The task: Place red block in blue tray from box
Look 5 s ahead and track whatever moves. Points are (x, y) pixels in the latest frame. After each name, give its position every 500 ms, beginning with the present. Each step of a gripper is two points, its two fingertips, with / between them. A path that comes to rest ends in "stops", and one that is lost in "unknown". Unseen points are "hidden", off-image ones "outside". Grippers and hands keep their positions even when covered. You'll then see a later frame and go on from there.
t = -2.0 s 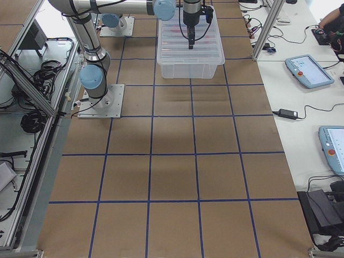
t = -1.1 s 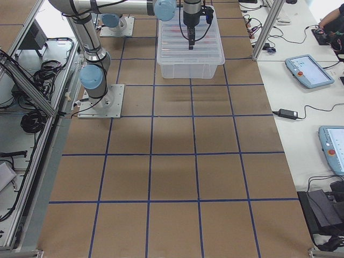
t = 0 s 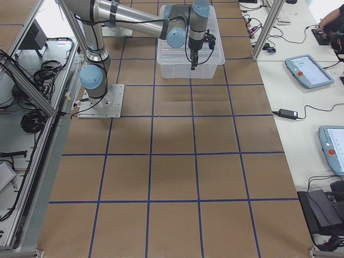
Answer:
clear plastic box lid: (190, 33) (190, 34) (190, 34) (190, 40) (190, 44) (191, 48) (191, 50) (190, 52) stops
robot's left gripper: outside outside outside outside outside/(188, 1) outside/(187, 4) (186, 2)/(186, 9) (186, 8)/(186, 14) (185, 15)/(185, 21) (182, 21)/(183, 27) (183, 23)/(184, 29)
robot's right gripper: (192, 58)/(193, 69) (195, 61)/(196, 71) (195, 64)/(196, 74) (196, 70)/(197, 80) (197, 76)/(196, 86) (197, 81)/(196, 91) (196, 86)/(195, 95) (197, 84)/(196, 94) (200, 57)/(200, 68) (187, 40)/(186, 51) (189, 36)/(188, 47)

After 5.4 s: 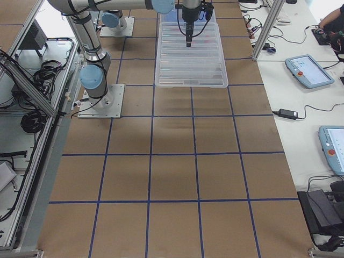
robot's left gripper: (183, 25)/(184, 31) (184, 27)/(185, 33) (185, 30)/(186, 35) (186, 31)/(187, 34) (190, 23)/(190, 26) (194, 5)/(194, 7) outside (185, 3)/(185, 5) (183, 6)/(184, 9) outside/(184, 4) outside

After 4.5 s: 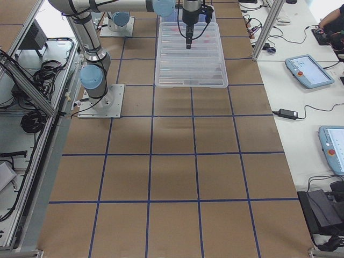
clear plastic box lid: (190, 53) (190, 53) (190, 53) (190, 53) (190, 53) (190, 53) (190, 53) (190, 52) (190, 48) (190, 42) (190, 38)
robot's left gripper: outside/(184, 3) outside outside outside outside outside outside stops
robot's right gripper: (189, 38)/(189, 48) (189, 38)/(189, 49) (192, 43)/(190, 54) (191, 66)/(189, 78) (186, 83)/(183, 96) (188, 91)/(186, 103) (189, 88)/(187, 101) (187, 88)/(185, 101) (189, 84)/(189, 96) (190, 75)/(190, 86) (190, 66)/(192, 77)

